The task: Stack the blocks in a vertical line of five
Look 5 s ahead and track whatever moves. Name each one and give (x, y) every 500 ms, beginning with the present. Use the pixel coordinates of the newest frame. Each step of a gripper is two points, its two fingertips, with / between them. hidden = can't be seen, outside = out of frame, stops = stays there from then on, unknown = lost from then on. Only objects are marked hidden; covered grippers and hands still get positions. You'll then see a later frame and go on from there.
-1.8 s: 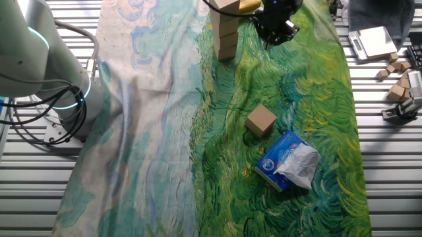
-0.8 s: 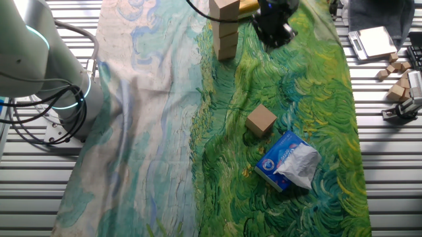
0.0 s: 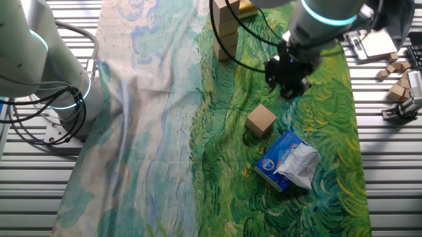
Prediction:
gripper: (273, 94)/(278, 97) (266, 98)/(279, 112) (266, 98)/(280, 114) (265, 99)/(279, 114) (265, 98)/(280, 114) (263, 95)/(283, 115) (263, 98)/(282, 116) (263, 105)/(279, 119) (259, 105)/(280, 123) (253, 108)/(274, 125) (252, 112)/(273, 129)

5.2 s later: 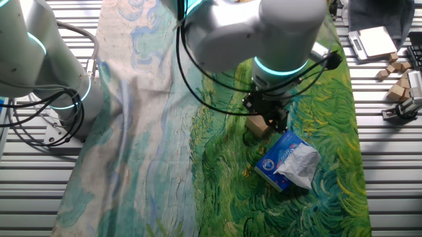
wooden cube block: (261, 120) (263, 122) (263, 120) (262, 107) (257, 77) (247, 59) (247, 60) (248, 60) (247, 60) (248, 57) (248, 49)
gripper: (252, 113)/(274, 130) (253, 115)/(272, 132) (255, 117)/(270, 130) (256, 112)/(271, 125) (252, 79)/(268, 93) (239, 53)/(255, 66) stops

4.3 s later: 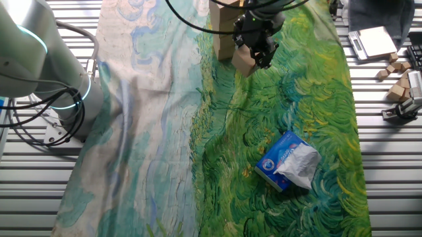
wooden cube block: (247, 60) (248, 52) (249, 44) (250, 36) (248, 21) (241, 10) (233, 3) (226, 0) stops
gripper: (241, 52)/(255, 67) (240, 52)/(254, 67) (243, 45)/(259, 60) (242, 26)/(259, 42) (240, 10)/(257, 26) (234, 0)/(250, 16) outside/(239, 7) outside stops

